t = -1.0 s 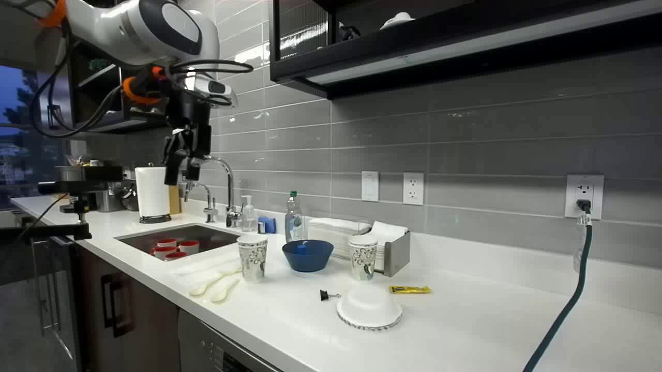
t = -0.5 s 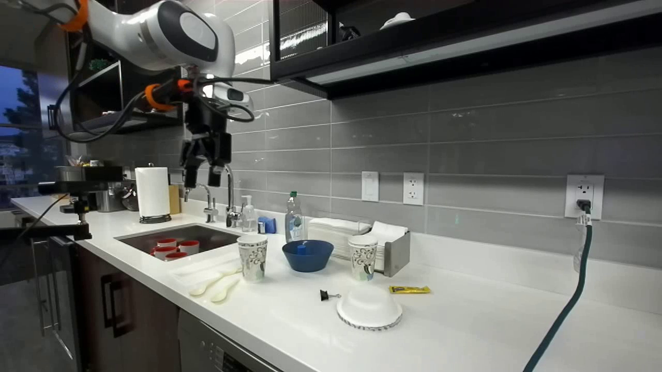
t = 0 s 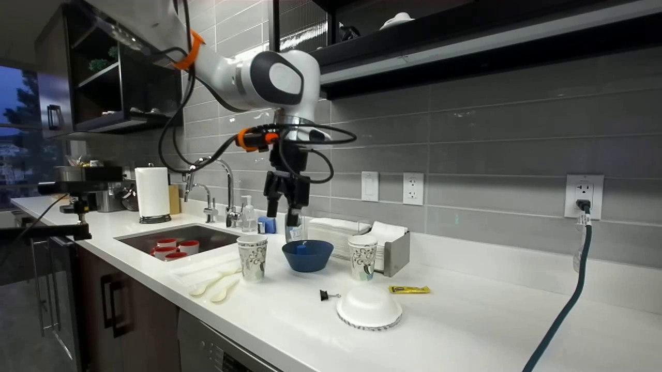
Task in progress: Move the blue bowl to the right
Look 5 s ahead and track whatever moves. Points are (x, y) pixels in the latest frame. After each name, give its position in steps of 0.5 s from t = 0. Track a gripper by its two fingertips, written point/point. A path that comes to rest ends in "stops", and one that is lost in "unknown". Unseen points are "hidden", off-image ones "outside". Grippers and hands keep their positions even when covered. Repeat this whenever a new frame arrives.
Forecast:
blue bowl: (307, 255) (307, 255) (307, 255) (307, 255) (307, 255) (306, 244) (305, 233) (316, 215) (329, 195) (362, 214) (405, 228)
small blue block: (301, 251) (301, 251) (301, 251) (301, 251) (301, 251) (302, 240) (304, 229) (320, 210) (338, 190) (376, 210) (423, 226)
gripper: (293, 226)/(274, 218) (298, 237)/(283, 228) (308, 245)/(301, 231) (310, 263)/(308, 245) (318, 271)/(318, 259) (313, 263)/(313, 261) (309, 245)/(309, 244) (302, 212)/(302, 211) (329, 201)/(330, 200) (369, 237)/(369, 236) (394, 240)/(395, 239)

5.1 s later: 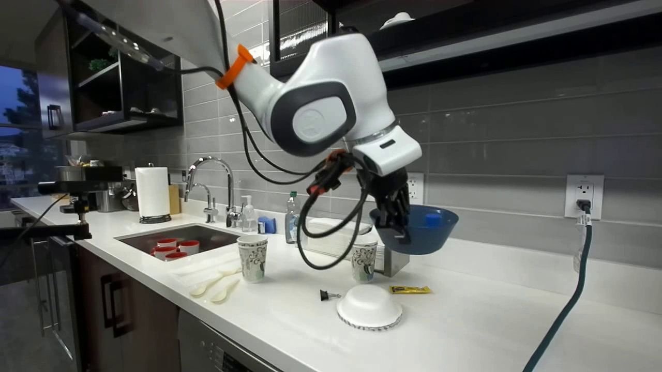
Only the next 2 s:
blue bowl: (415, 228) (478, 285) (499, 322) (491, 318) (485, 315)
small blue block: (432, 226) (485, 279) (499, 315) (496, 319) (494, 321)
gripper: (404, 243)/(405, 241) (493, 313)/(494, 310) (464, 317)/(473, 303) (451, 265)/(455, 241) (420, 201)/(414, 175)

